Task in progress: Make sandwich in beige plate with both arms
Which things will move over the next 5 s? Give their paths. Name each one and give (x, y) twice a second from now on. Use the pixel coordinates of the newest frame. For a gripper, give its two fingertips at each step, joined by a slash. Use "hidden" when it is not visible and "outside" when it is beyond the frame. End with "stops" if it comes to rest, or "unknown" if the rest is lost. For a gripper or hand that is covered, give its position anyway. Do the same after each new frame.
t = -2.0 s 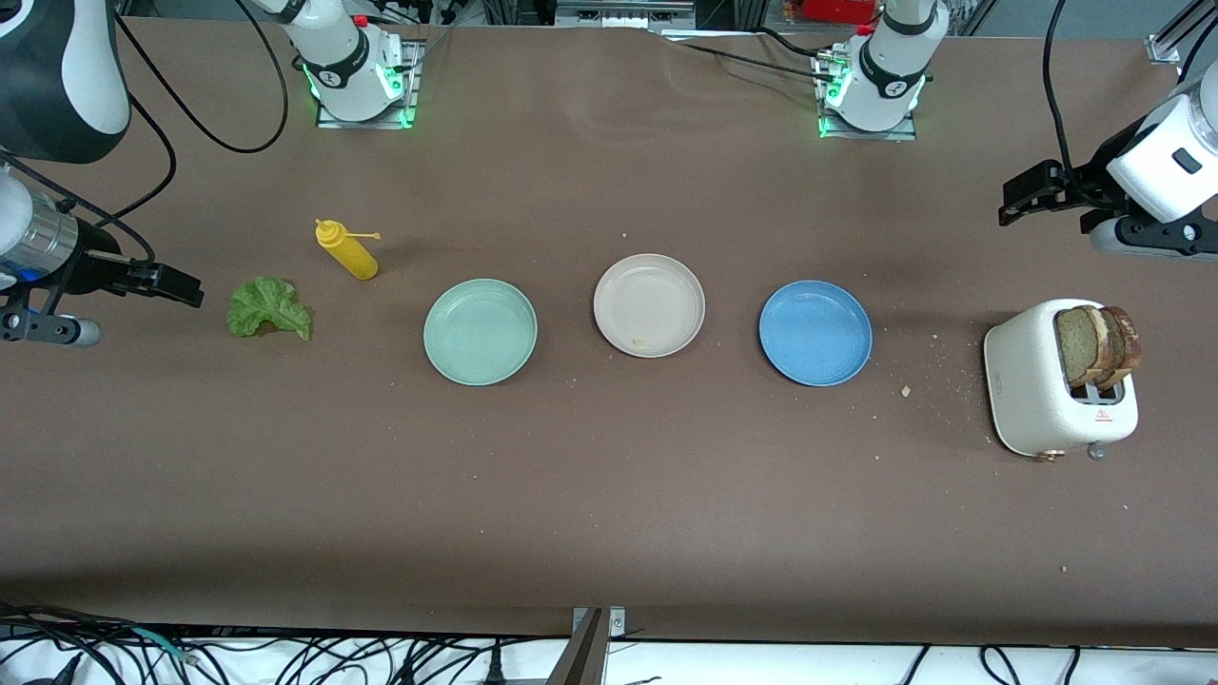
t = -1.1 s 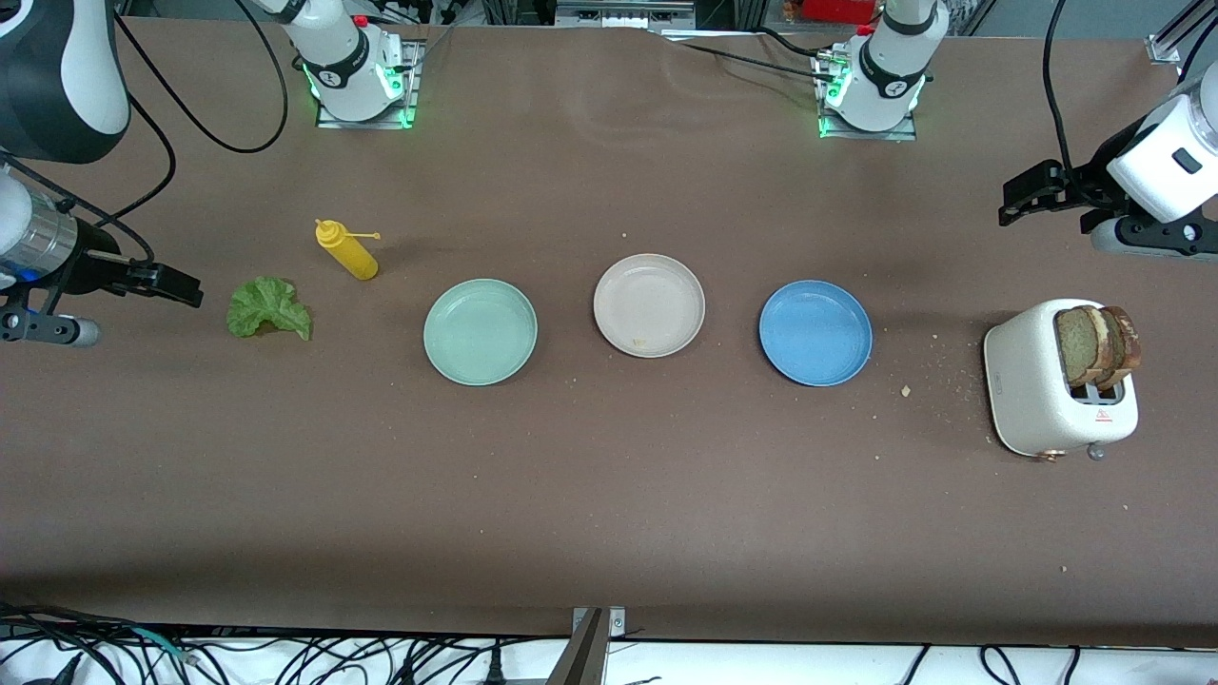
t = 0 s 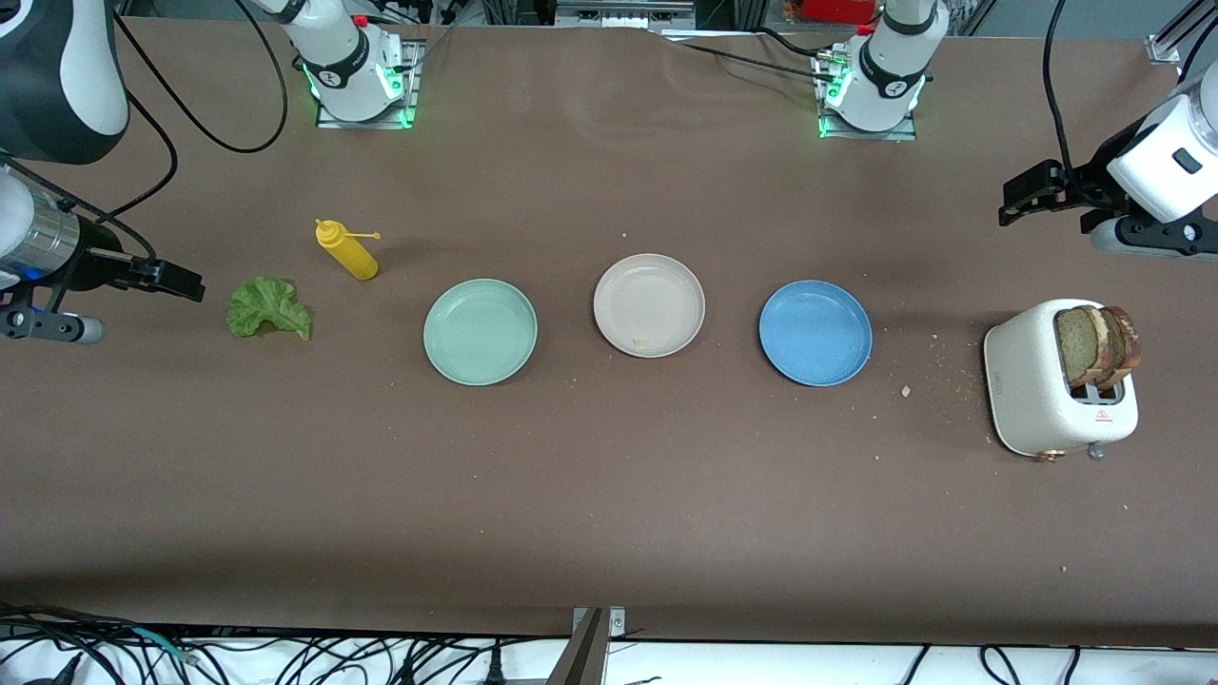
robot's left gripper: (1004, 217)/(1079, 224) (1004, 217)/(1079, 224) (1004, 217)/(1080, 224) (1004, 217)/(1080, 224) (1004, 217)/(1080, 224) (1004, 217)/(1080, 224) (1004, 217)/(1080, 224) (1004, 217)/(1080, 224) (1004, 217)/(1079, 224) (1014, 241)/(1090, 245) (1084, 321)/(1156, 324)
robot's right gripper: (130, 283)/(198, 293) (130, 283)/(198, 293) (132, 282)/(199, 293) (132, 282)/(199, 293) (132, 282)/(199, 292) (132, 282)/(199, 292) (133, 282)/(200, 292) (140, 278)/(207, 285) (168, 264)/(225, 248) (159, 258)/(216, 248) (114, 268)/(180, 269)

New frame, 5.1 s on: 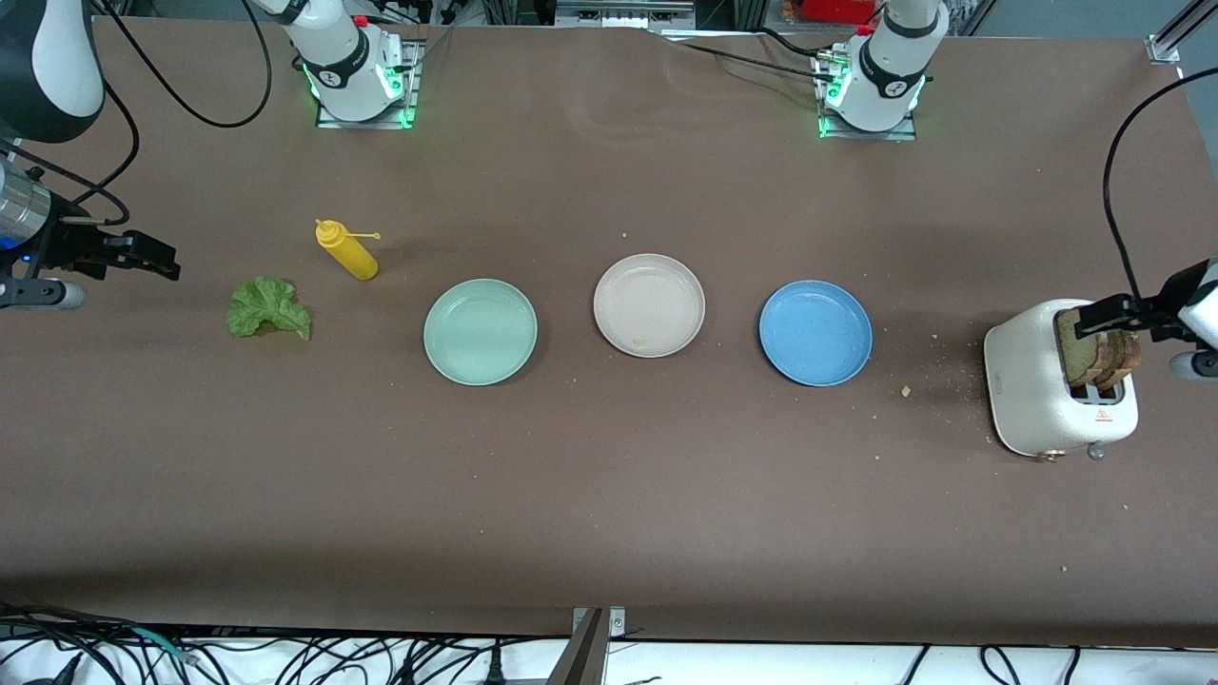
bread slice: (1083, 348) (1083, 348) (1082, 346) (1082, 343) (1090, 320) (905, 305) (740, 290) (668, 294) (651, 301) (653, 309) (655, 312)
robot's left gripper: (1080, 330)/(1150, 333) (1060, 345)/(1123, 347) (1053, 339)/(1098, 340) (1103, 330)/(1111, 330) (1118, 302)/(1126, 303) (919, 292)/(923, 294) (746, 284)/(750, 286) (684, 295)/(687, 297) (668, 304)/(672, 307) (681, 310)/(701, 327) (760, 324)/(796, 356)

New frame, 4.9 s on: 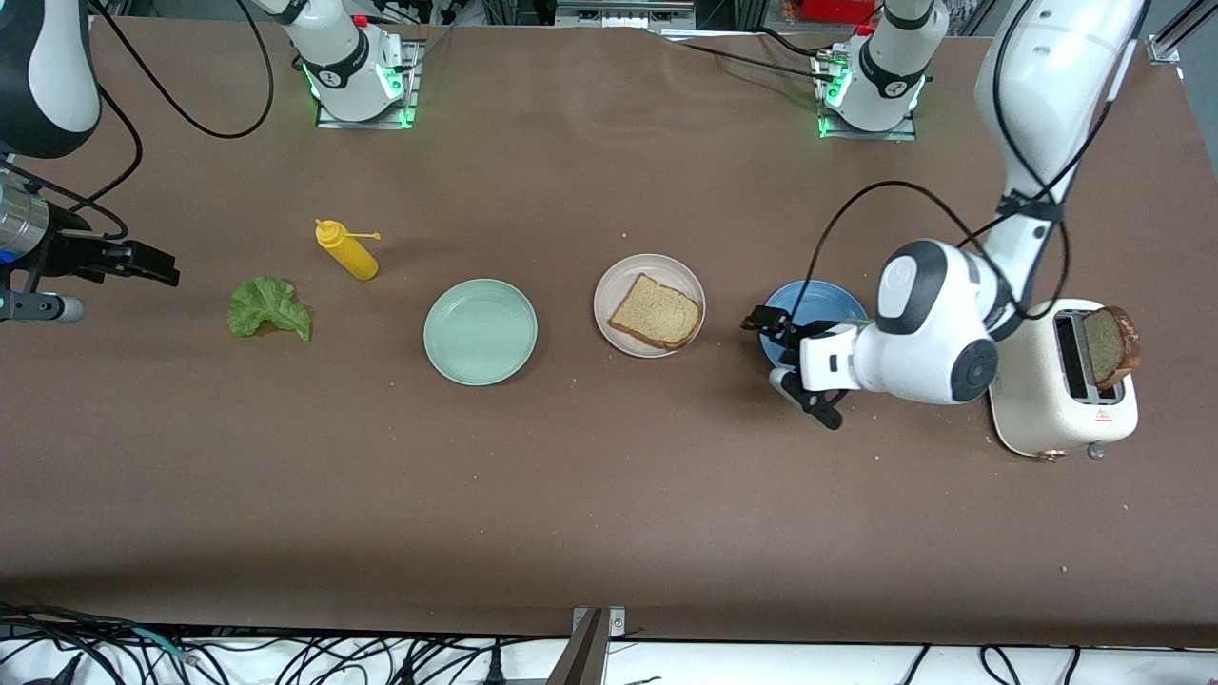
robot's left gripper: (748, 323)/(783, 355) (878, 332)/(934, 363) (1011, 290)/(1091, 311) (1004, 244)/(1081, 255) (983, 236)/(1059, 247) stops

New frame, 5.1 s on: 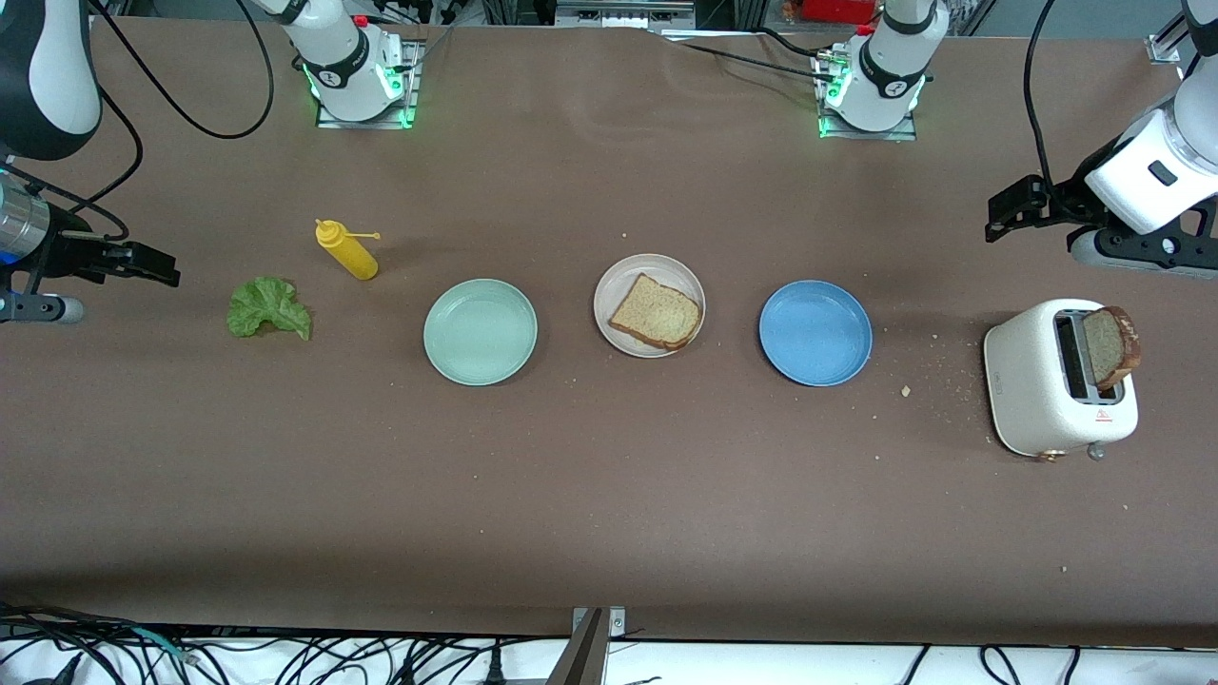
robot's right gripper: (106, 276)/(174, 279) (106, 276)/(174, 279) (106, 276)/(174, 279) (105, 279)/(173, 282) (107, 286)/(175, 289) (121, 274)/(186, 277) (168, 266)/(214, 235) (233, 252)/(251, 202) (274, 261)/(282, 210) (307, 270)/(312, 221) (324, 264)/(327, 216)

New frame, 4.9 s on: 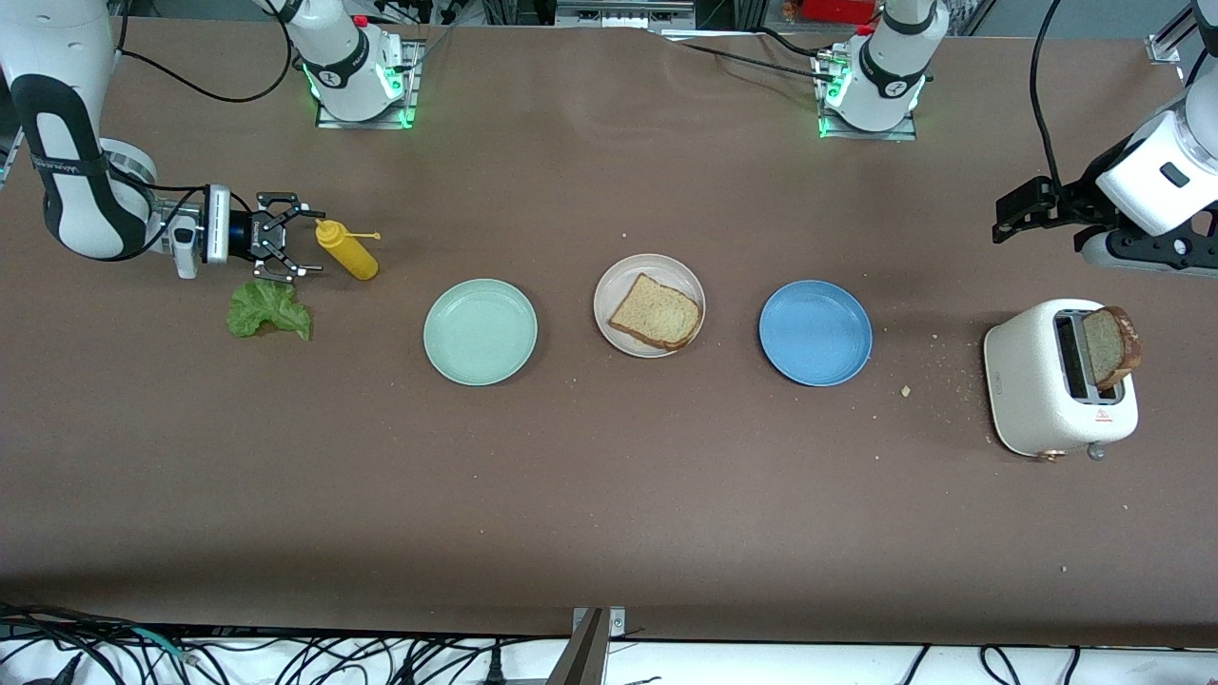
yellow mustard bottle: (346, 249) (347, 253) (348, 257) (350, 277) (378, 296) (436, 294) (509, 279) (541, 278) (552, 280) (548, 282) (491, 285)
robot's right gripper: (323, 264)/(325, 215) (337, 274)/(340, 225) (359, 271)/(361, 240) (362, 275)/(363, 265) (391, 302)/(392, 298) (442, 303)/(444, 299) (505, 284)/(507, 281) (553, 284)/(554, 281) (555, 295)/(556, 293) (554, 293)/(555, 291) (468, 294)/(470, 291)

